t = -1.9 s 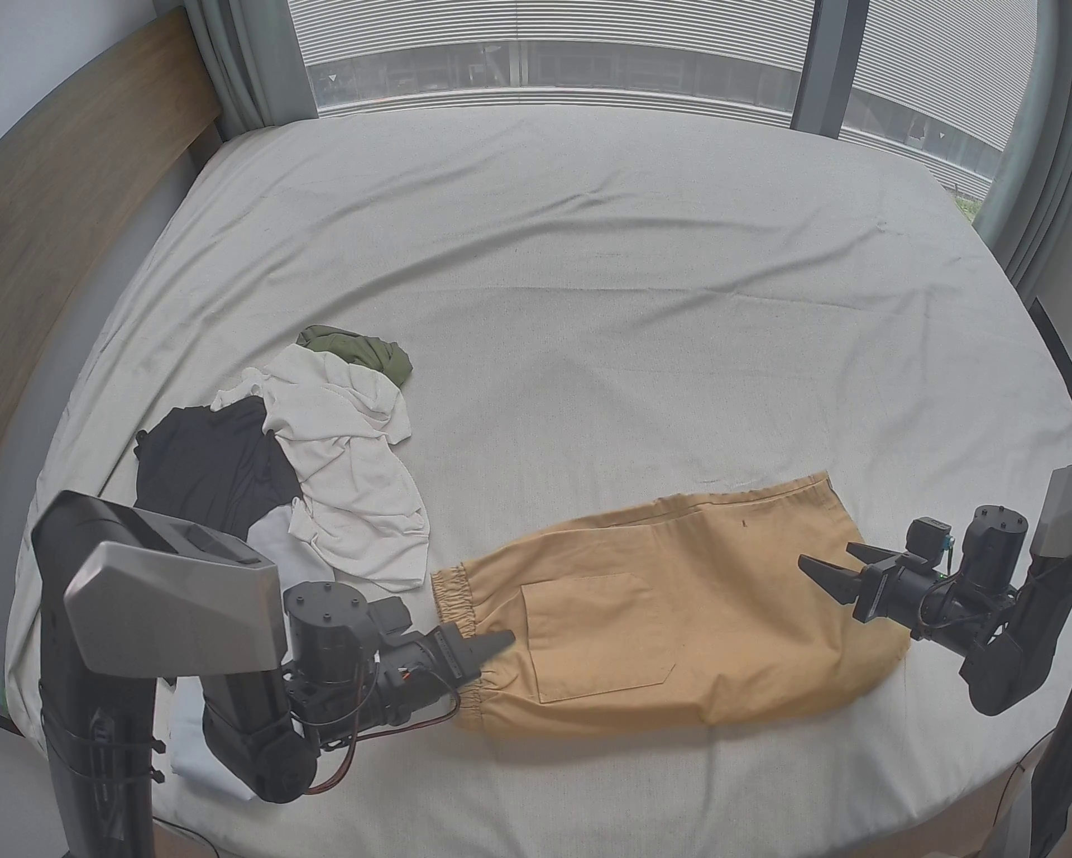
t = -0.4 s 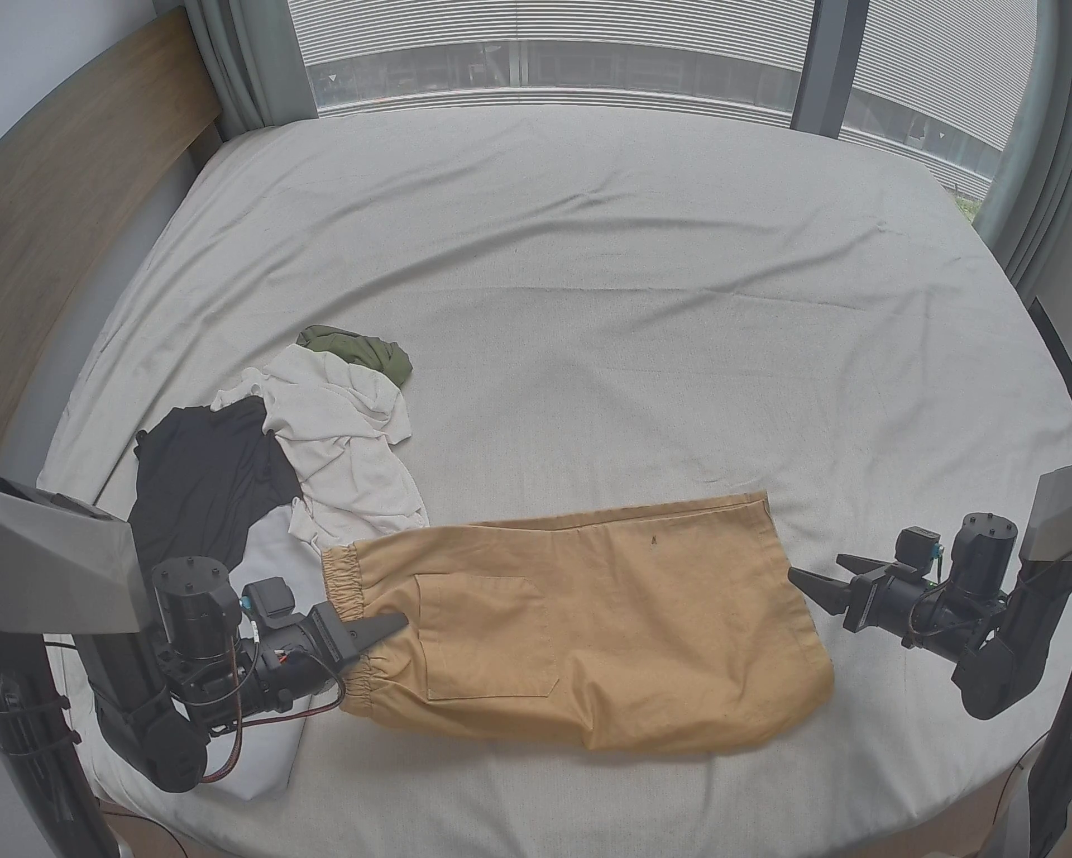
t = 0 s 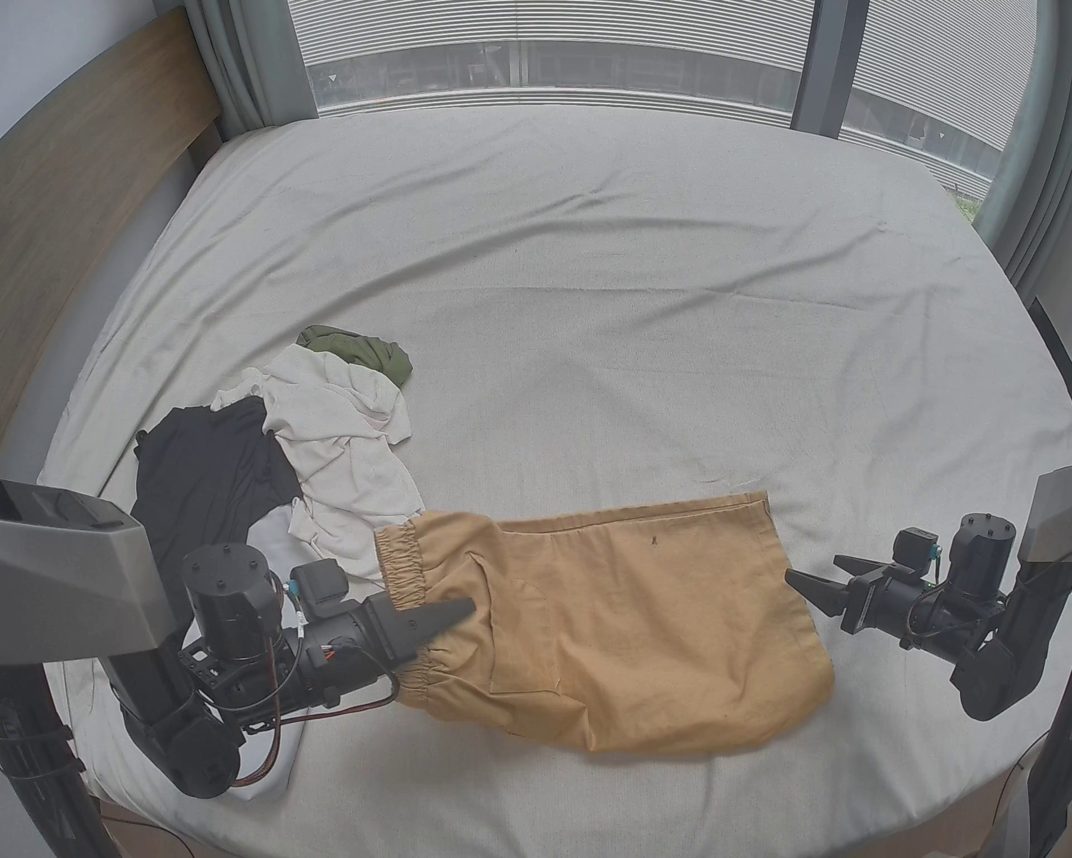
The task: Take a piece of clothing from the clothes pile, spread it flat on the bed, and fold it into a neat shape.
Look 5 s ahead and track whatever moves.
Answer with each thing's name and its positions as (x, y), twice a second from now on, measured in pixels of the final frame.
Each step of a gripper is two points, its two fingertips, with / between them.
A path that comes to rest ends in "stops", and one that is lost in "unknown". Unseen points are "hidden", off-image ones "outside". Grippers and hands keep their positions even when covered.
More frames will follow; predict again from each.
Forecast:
tan shorts: (616, 625) (657, 618) (683, 617) (707, 612) (708, 620) stops
robot's left gripper: (471, 605)/(477, 601) (561, 578)/(567, 575) (647, 572)/(655, 569) (723, 563)/(733, 559) (751, 589)/(760, 586) (747, 594)/(756, 591) (716, 588)/(789, 565) (676, 569)/(751, 544) (542, 557)/(618, 540) (438, 531)/(508, 532) (379, 567)/(449, 603)

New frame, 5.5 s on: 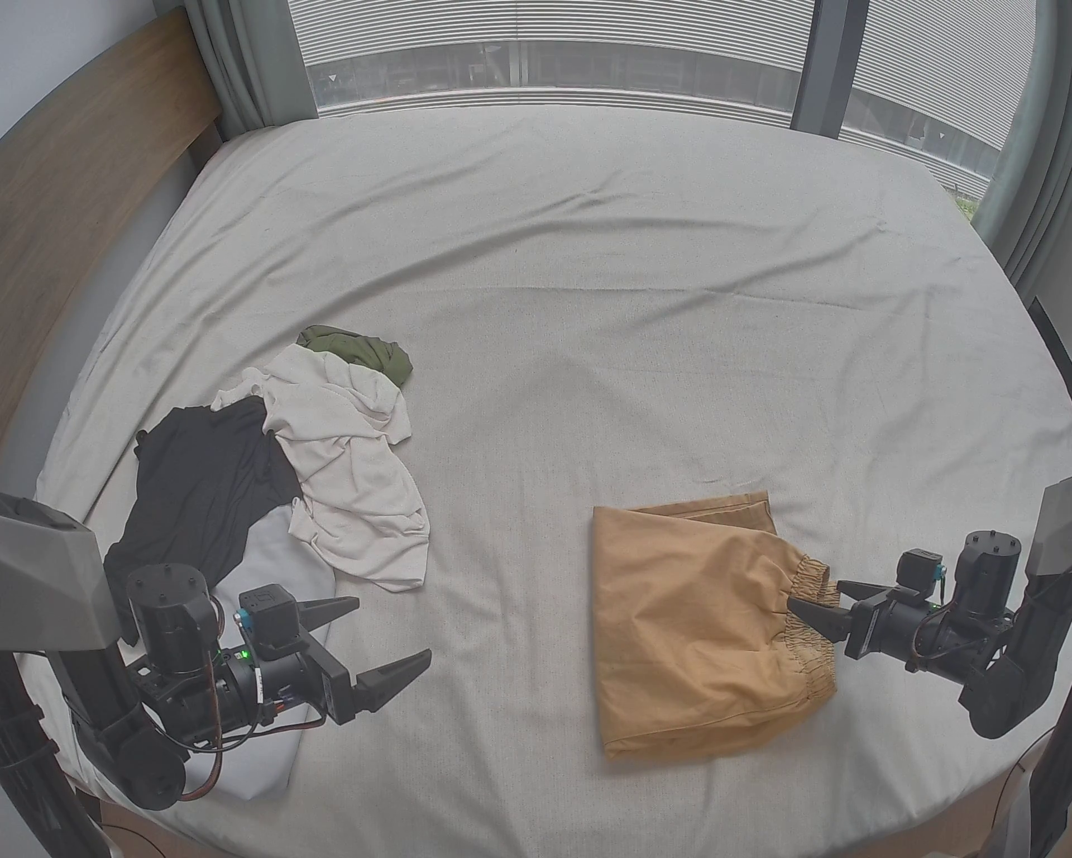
tan shorts: (707, 627) (707, 627) (707, 627) (705, 627) (703, 628) (700, 629) (693, 627) (689, 604) (685, 580) (678, 546) (657, 469)
robot's left gripper: (358, 604)/(426, 656) (360, 617)/(428, 669) (366, 625)/(433, 679) (370, 630)/(437, 685) (369, 632)/(437, 687) (367, 631)/(434, 686) (367, 633)/(434, 687) (365, 628)/(433, 682) stops
robot's right gripper: (794, 598)/(843, 583) (795, 634)/(844, 618) (778, 663)/(827, 646) (757, 675)/(797, 661) (751, 670)/(787, 661) (728, 670)/(762, 668) (735, 678)/(740, 678) (744, 661)/(748, 659) (742, 607)/(744, 605) (741, 499)/(740, 500) (719, 402)/(719, 406)

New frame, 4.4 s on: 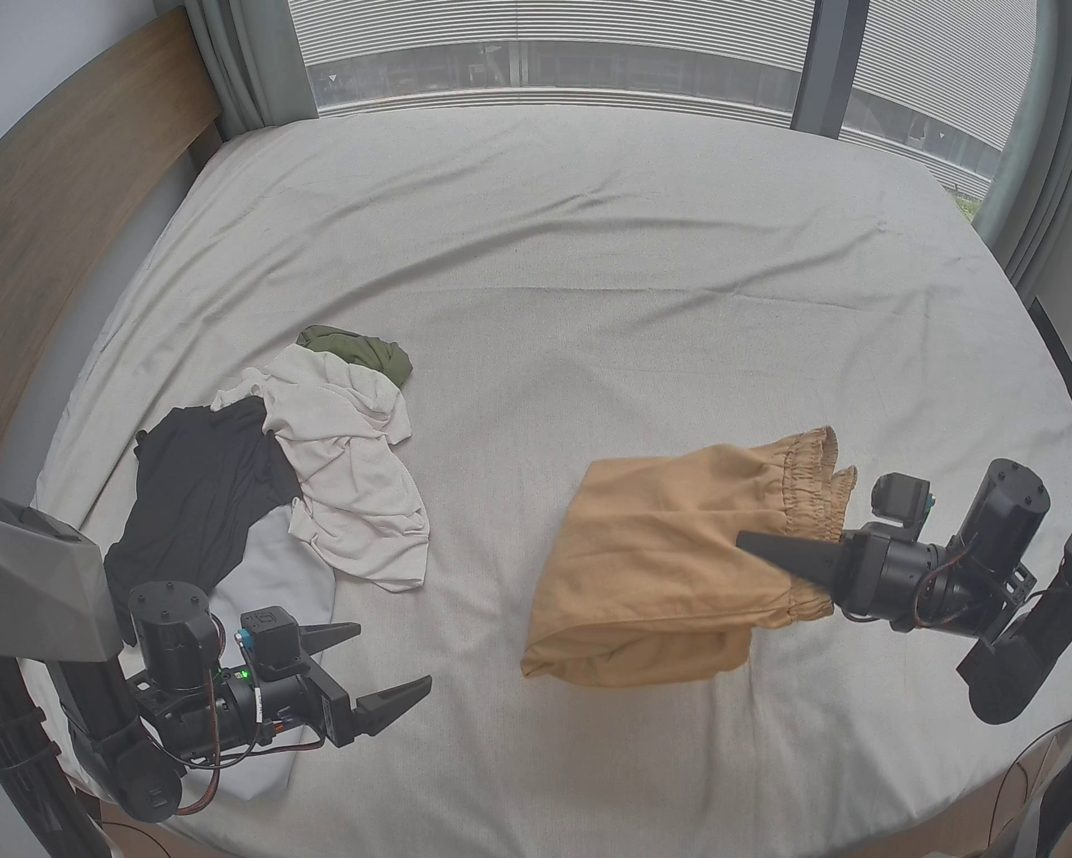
tan shorts: (682, 561) (661, 485) (633, 407) (606, 374) (605, 386) (603, 399) (602, 410) stops
robot's left gripper: (359, 628)/(427, 681) (359, 628)/(426, 681) (359, 629)/(426, 681) (361, 632)/(428, 685) (359, 639)/(427, 691) (360, 645)/(427, 698) (361, 644)/(428, 696) (360, 640)/(427, 692) (358, 624)/(425, 676) (363, 598)/(432, 660) (317, 550)/(389, 630)
robot's right gripper: (742, 521)/(741, 521) (725, 424)/(725, 428) (691, 340)/(692, 347) (658, 310)/(660, 317) (642, 258)/(646, 266) (634, 381)/(640, 386) (642, 431)/(649, 436) (648, 454)/(678, 468) (708, 498)/(737, 500) (772, 523)/(798, 501) (857, 576)/(875, 528)

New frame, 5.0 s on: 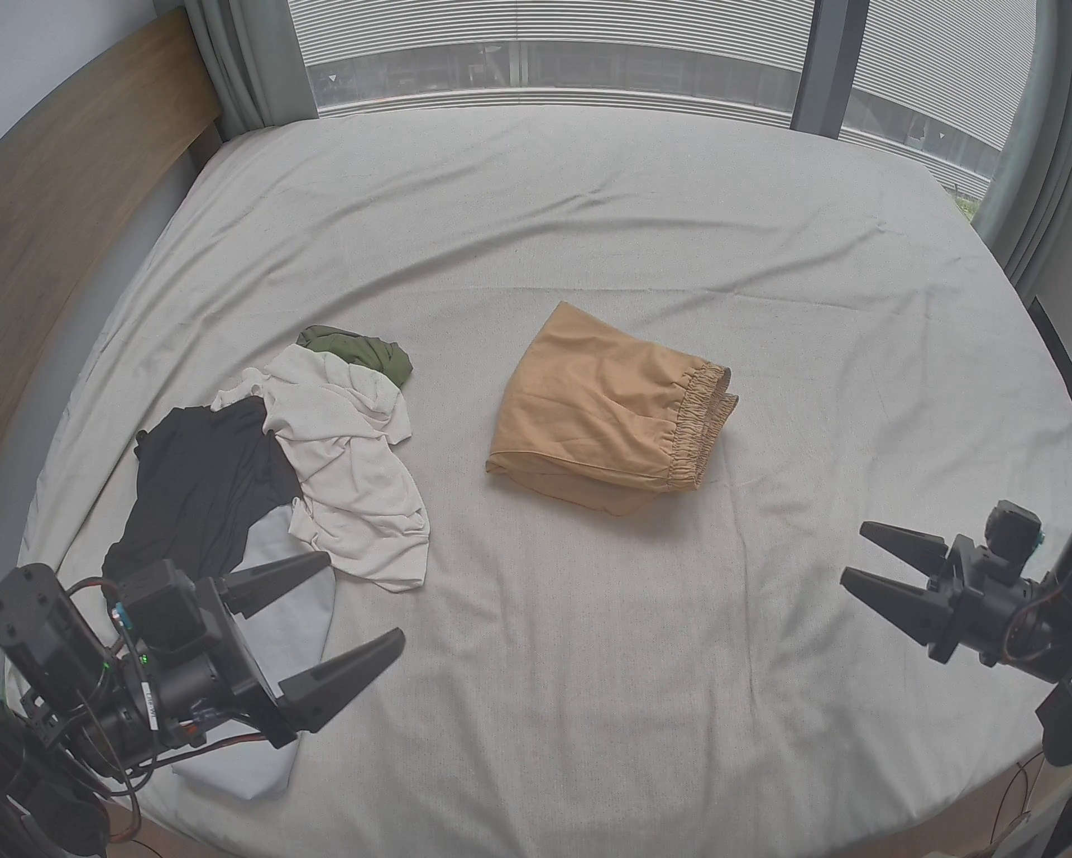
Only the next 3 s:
robot's left gripper: (317, 550)/(389, 630) (244, 561)/(318, 633) (168, 692)/(234, 780) (88, 709)/(153, 800) (79, 716)/(151, 792) (52, 718)/(128, 764) (50, 718)/(126, 764)
robot's right gripper: (857, 576)/(875, 528) (935, 608)/(945, 547) (975, 696)/(984, 615) (990, 797)/(1013, 696) (1010, 726)/(1058, 672) (1026, 700)/outside (1010, 717)/(1066, 676)

